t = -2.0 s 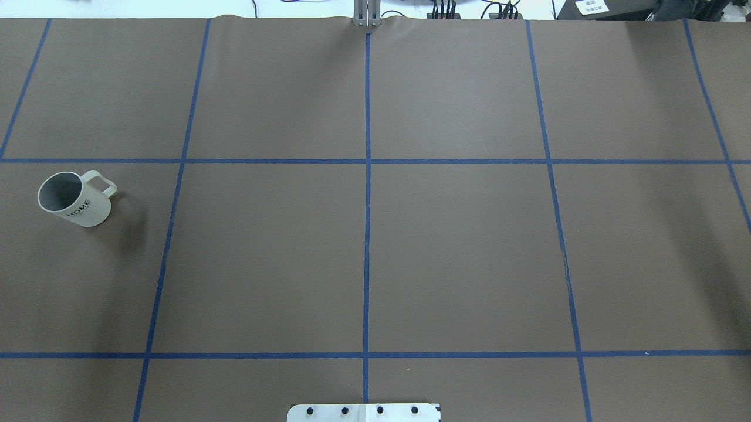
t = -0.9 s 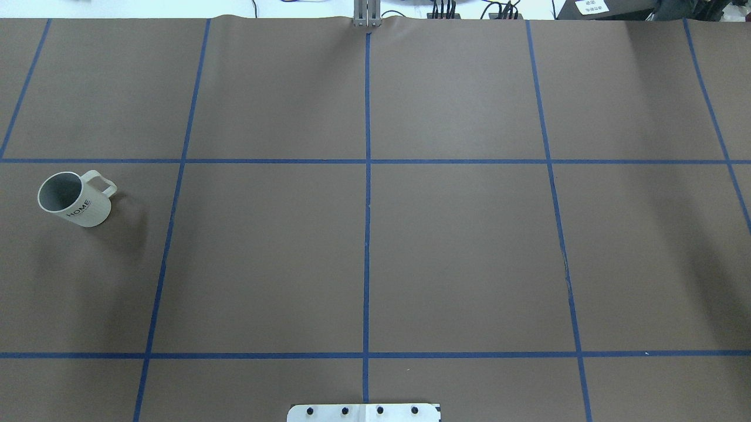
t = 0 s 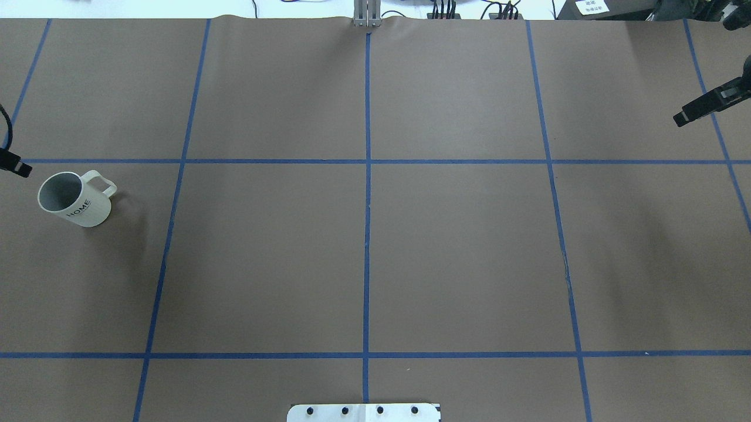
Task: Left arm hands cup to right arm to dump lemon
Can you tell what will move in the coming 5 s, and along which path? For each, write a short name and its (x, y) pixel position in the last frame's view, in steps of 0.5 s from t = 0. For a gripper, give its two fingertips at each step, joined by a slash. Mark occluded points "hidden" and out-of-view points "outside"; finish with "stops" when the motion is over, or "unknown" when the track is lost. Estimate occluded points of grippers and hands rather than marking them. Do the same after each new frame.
white HOME mug: (76, 198) (76, 198) (76, 198) (78, 193) (97, 168) (159, 102) (224, 53) (281, 50) (313, 45) (327, 46) (369, 78)
robot's left gripper: outside/(23, 168) (17, 169)/(56, 176) (32, 176)/(65, 183) (52, 185)/(54, 186) (57, 172)/(59, 172) (114, 108)/(116, 107) (194, 62)/(196, 61) (262, 66)/(263, 64) (288, 61)/(289, 59) (307, 66)/(309, 64) (342, 93)/(343, 91)
robot's right gripper: (677, 124)/(716, 108) (657, 126)/(697, 109) (656, 126)/(696, 109) (655, 125)/(695, 108) (639, 105)/(678, 86) (595, 87)/(629, 61) (519, 88)/(550, 56) (431, 92)/(462, 55) (376, 111)/(414, 74) (362, 119)/(401, 83) (363, 116)/(403, 80)

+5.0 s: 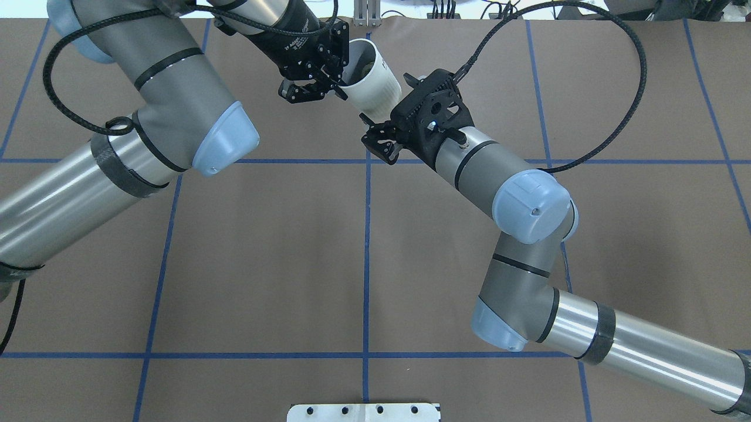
white HOME mug: (371, 80) (384, 86) (389, 90) (389, 90) (390, 89) (389, 89) (388, 89) (399, 83) (433, 74) (490, 66) (583, 79)
lemon: hidden hidden hidden hidden hidden hidden hidden (410, 82) (441, 73) hidden hidden
robot's left gripper: (343, 94)/(344, 92) (360, 105)/(361, 103) (362, 109)/(363, 107) (363, 108)/(364, 107) (365, 108)/(367, 106) (367, 109)/(369, 106) (346, 115)/(376, 81) (261, 72)/(303, 29) (194, 79)/(236, 50) (111, 92)/(154, 87) (27, 96)/(68, 107)
robot's right gripper: (363, 116)/(403, 80) (363, 118)/(404, 82) (365, 115)/(406, 80) (367, 113)/(408, 78) (367, 113)/(409, 78) (367, 112)/(407, 78) (370, 111)/(408, 80) (378, 108)/(416, 77) (419, 97)/(459, 70) (478, 90)/(520, 67) (552, 100)/(595, 82)

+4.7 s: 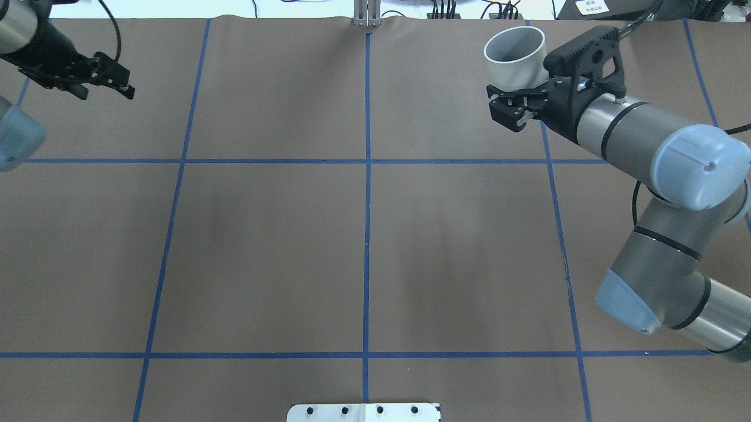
white HOME mug: (516, 62) (642, 94) (713, 128) (749, 149) hidden hidden hidden hidden hidden hidden hidden
robot's left gripper: (61, 94)/(104, 100) (17, 96)/(58, 108) (1, 103)/(41, 118) outside/(34, 121) stops
robot's right gripper: (511, 92)/(554, 70) (601, 116)/(644, 100) (692, 139)/(725, 132) outside outside outside outside outside outside outside outside

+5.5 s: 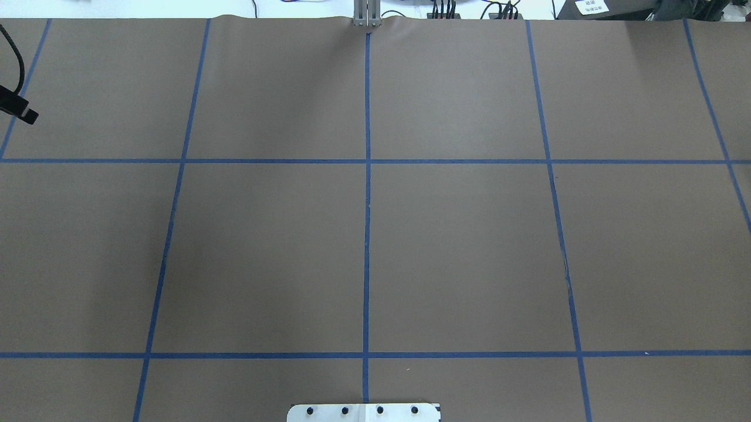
white HOME mug: hidden hidden (747, 96) (692, 63) (585, 55) (509, 58) (459, 61) (411, 63) (363, 66) (350, 75) (349, 78)
robot's left gripper: outside/(32, 118) outside/(27, 125) outside/(22, 132) outside/(24, 134) outside/(39, 121) (62, 91)/(107, 86) (141, 84)/(188, 67) (199, 91)/(247, 68) (251, 97)/(295, 67) (287, 102)/(329, 68) (293, 102)/(333, 69)
robot's right gripper: outside outside outside (661, 76)/(690, 70) (524, 72)/(557, 64) (452, 84)/(489, 70) (424, 99)/(460, 74) (391, 95)/(426, 68) (352, 92)/(390, 68) (339, 101)/(377, 79) (338, 104)/(376, 82)

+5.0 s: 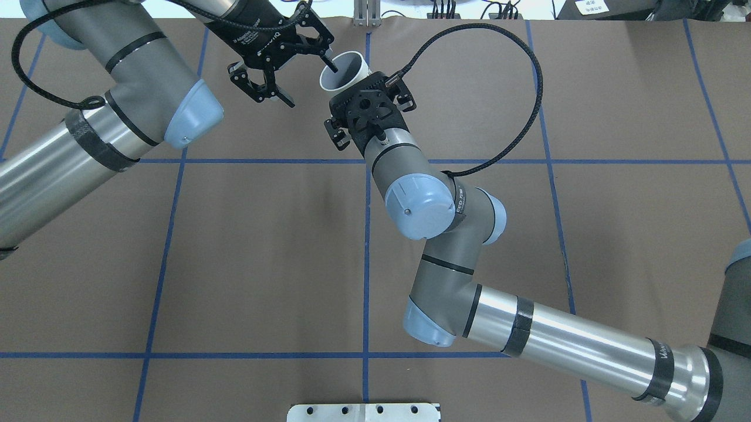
white HOME mug: (349, 79) (346, 83) (343, 88) (344, 89) (347, 91) (348, 92) (350, 93) (352, 94) (353, 96) stops
robot's left gripper: (293, 101)/(333, 69) (300, 99)/(334, 71) (306, 98)/(332, 77) (310, 102)/(334, 83) (317, 107)/(336, 93) (321, 108)/(334, 99) (322, 109)/(333, 101) stops
robot's right gripper: (338, 104)/(376, 82) (333, 110)/(372, 88) (330, 112)/(370, 89) (332, 114)/(371, 90) (334, 115)/(373, 92) (335, 115)/(374, 92) (336, 116)/(375, 92) (338, 117)/(378, 93) (339, 119)/(382, 93) (342, 124)/(387, 97) (344, 157)/(390, 129)

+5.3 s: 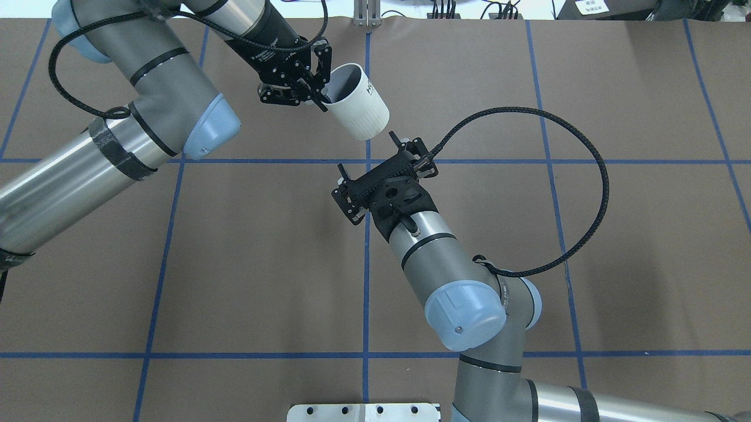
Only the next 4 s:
white HOME mug: (356, 102) (334, 95) (291, 88) (223, 110) (155, 132) (115, 159) (86, 179) stops
robot's left gripper: (325, 106)/(327, 105) (310, 99)/(311, 98) (262, 91)/(264, 90) (190, 106)/(192, 105) (105, 142)/(107, 142) (64, 164)/(66, 164) (56, 171)/(59, 171) (20, 159)/(50, 163) outside
robot's right gripper: (342, 165)/(389, 136) (360, 131)/(409, 104) (407, 95)/(455, 74) (478, 67)/(523, 52) (527, 66)/(569, 55) (603, 65)/(648, 54) (658, 73)/(704, 61) (671, 81)/(717, 70) (708, 99)/outside

